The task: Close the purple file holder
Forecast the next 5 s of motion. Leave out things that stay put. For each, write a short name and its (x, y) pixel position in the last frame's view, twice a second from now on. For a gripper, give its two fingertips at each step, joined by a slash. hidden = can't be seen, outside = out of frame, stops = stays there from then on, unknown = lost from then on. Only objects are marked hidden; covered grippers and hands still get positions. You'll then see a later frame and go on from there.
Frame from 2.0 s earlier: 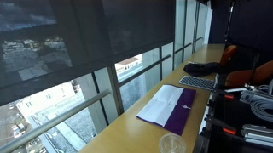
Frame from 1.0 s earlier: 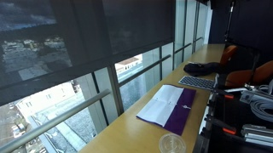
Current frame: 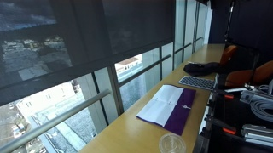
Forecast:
gripper: (213, 9)/(207, 3) (206, 25)/(199, 22) (194, 48)/(189, 48) (188, 68)/(183, 70) (184, 74)/(178, 76) (183, 76)/(178, 77) (182, 83)/(178, 84) (182, 86)/(178, 87) (182, 87)/(179, 88) (182, 88)/(179, 88) (181, 89)/(180, 90)

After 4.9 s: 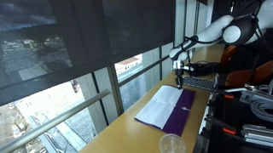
purple file holder: (167, 109) (165, 109) (167, 106) (172, 101) (174, 93) (175, 86) (171, 87) (168, 87) (170, 87) (171, 88) (171, 92)
gripper: (182, 89)/(180, 89) (180, 89)/(180, 89) (178, 85)/(177, 85) (179, 75)/(179, 75) (182, 66)/(182, 66) (173, 64)/(173, 64) (165, 71)/(165, 71) (166, 61)/(166, 62) (168, 59)/(168, 60) (172, 70)/(172, 70) (174, 76)/(174, 76)

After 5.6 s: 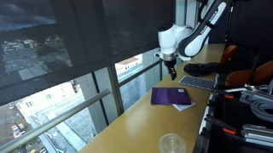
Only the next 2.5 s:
gripper: (170, 73)/(173, 79) (180, 63)/(182, 68) (185, 47)/(184, 47) (183, 41)/(181, 40) stops

